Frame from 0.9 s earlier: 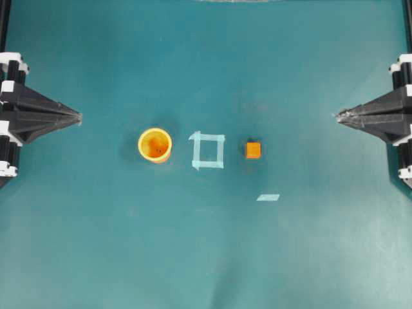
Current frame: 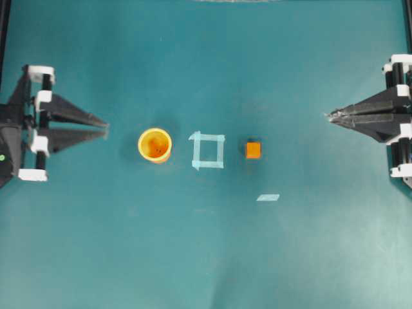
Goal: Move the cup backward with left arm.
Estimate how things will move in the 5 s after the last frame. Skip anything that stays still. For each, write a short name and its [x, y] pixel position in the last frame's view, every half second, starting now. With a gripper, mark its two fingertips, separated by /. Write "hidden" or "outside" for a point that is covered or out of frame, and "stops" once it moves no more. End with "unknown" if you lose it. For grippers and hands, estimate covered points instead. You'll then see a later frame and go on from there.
orange cup: [155, 145] [155, 145] [155, 145] [155, 145] [156, 146] [160, 149] [164, 151] [165, 151] [169, 131] [168, 103] [168, 70]
robot's left gripper: [107, 118]/[106, 134] [132, 115]/[129, 160] [139, 124]/[137, 165] [143, 123]/[143, 162] [149, 123]/[150, 161] [163, 131]/[163, 169] [173, 132]/[172, 169] [173, 135]/[172, 168] [174, 113]/[176, 146] [173, 87]/[179, 120] [171, 49]/[181, 80]
robot's right gripper: [339, 125]/[337, 108] [338, 125]/[337, 108] [338, 125]/[336, 109] [341, 125]/[340, 108] [342, 124]/[341, 108] [343, 124]/[342, 108] [344, 124]/[343, 108] [344, 124]/[343, 107] [344, 124]/[343, 107] [344, 122]/[343, 105] [345, 118]/[344, 101]

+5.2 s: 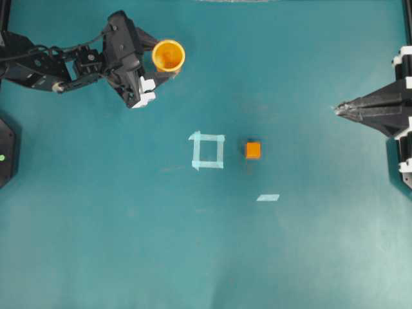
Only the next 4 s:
orange cup: [169, 57] [164, 41] [162, 38] [160, 34] stops
robot's left gripper: [170, 40]/[181, 70] [163, 24]/[177, 53] [162, 20]/[176, 49] [160, 16]/[175, 44] stops

